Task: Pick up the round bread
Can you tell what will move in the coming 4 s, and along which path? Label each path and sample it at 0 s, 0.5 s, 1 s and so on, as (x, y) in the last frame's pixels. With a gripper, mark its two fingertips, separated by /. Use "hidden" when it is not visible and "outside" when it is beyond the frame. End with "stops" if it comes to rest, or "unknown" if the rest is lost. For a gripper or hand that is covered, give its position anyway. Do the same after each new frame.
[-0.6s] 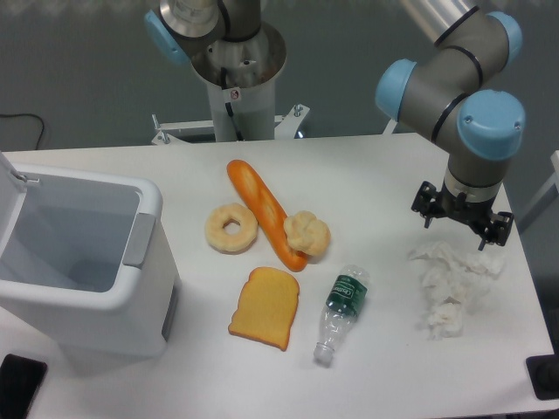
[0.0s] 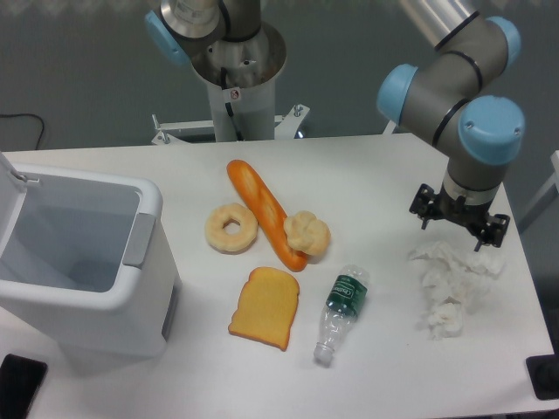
round knotted bread roll: (307, 234) (307, 234) (307, 234) (307, 234) (307, 234) (307, 234) (313, 238) (349, 252) (400, 261)
gripper: (479, 244)/(430, 224) (441, 246)/(397, 227) (379, 247)/(338, 226) (336, 248)/(296, 226) (316, 238)/(275, 219) (313, 235)/(275, 218) (302, 228)/(293, 224) (334, 235)/(334, 235) (409, 245)/(409, 245)

